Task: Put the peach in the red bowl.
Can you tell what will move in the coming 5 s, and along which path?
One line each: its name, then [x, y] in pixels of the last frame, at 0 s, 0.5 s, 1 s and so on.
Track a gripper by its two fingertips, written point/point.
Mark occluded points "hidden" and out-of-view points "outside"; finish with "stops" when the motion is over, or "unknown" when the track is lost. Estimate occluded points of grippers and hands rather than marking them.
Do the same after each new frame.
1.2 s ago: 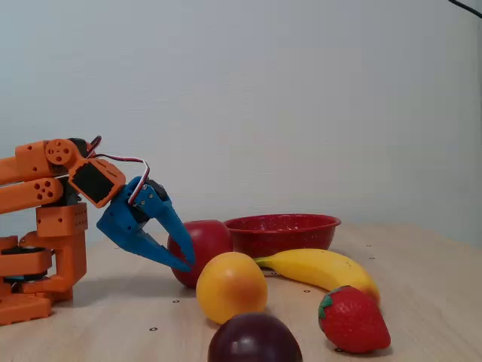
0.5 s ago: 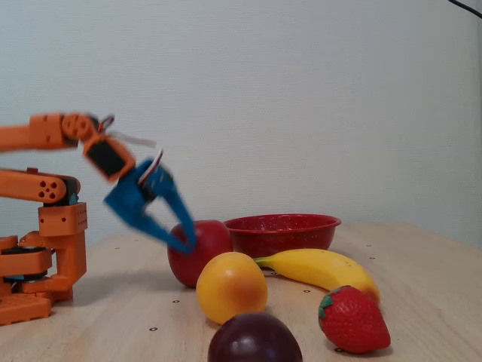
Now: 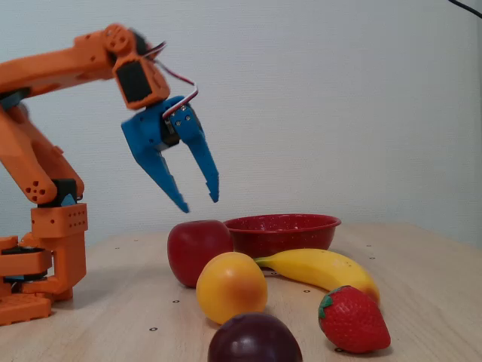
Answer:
yellow-orange peach: [231, 288] [228, 289] [225, 289] [222, 290] [219, 291] [217, 292] [222, 292] [251, 204] [252, 135] [257, 170] [283, 220]
blue robot gripper: [187, 212]/[215, 201] [181, 242]/[233, 234] [175, 271]/[250, 267] [171, 297]/[264, 294] [173, 306]/[262, 300] [176, 316]/[260, 306] [182, 316]/[264, 306] [221, 232]/[290, 213] [236, 162]/[280, 135] [242, 191]/[277, 169] [253, 215]/[287, 197]

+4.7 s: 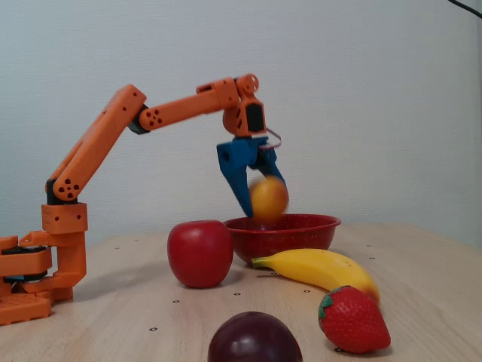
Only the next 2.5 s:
yellow-orange peach: [268, 199] [293, 235] [298, 237] [281, 239] [290, 237] [300, 236]
blue robot gripper: [251, 217]/[287, 198] [255, 213]/[287, 197] [249, 148]/[254, 143] [225, 167]/[229, 159] [193, 245]/[196, 237] [192, 262]/[195, 254]

